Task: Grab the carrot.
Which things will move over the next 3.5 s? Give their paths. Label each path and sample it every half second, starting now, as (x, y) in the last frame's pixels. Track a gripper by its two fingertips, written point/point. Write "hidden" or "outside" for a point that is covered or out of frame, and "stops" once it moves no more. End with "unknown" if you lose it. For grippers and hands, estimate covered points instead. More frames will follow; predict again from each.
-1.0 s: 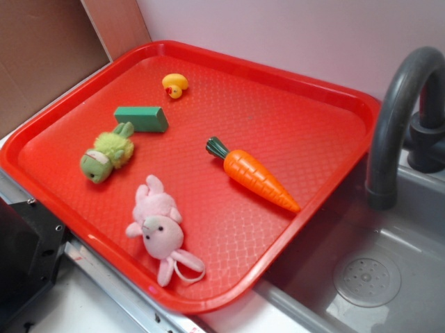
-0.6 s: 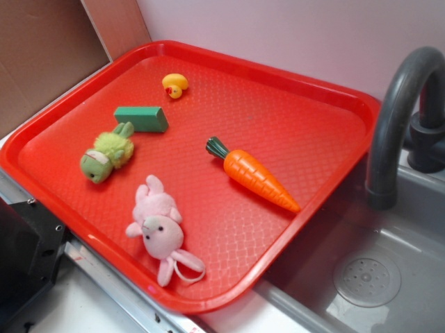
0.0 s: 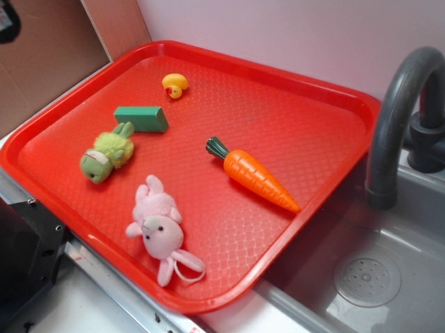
orange toy carrot: (253, 175) (253, 175) (253, 175) (253, 175) (253, 175) (253, 176) (234, 151) (187, 84)
robot's right gripper: (0, 4)/(18, 29) (105, 21)/(87, 62) (212, 63)/(174, 100) (259, 117)/(215, 150) (262, 143)/(220, 174) (273, 169)/(228, 199) (266, 178)/(237, 201) (206, 85)/(191, 112)

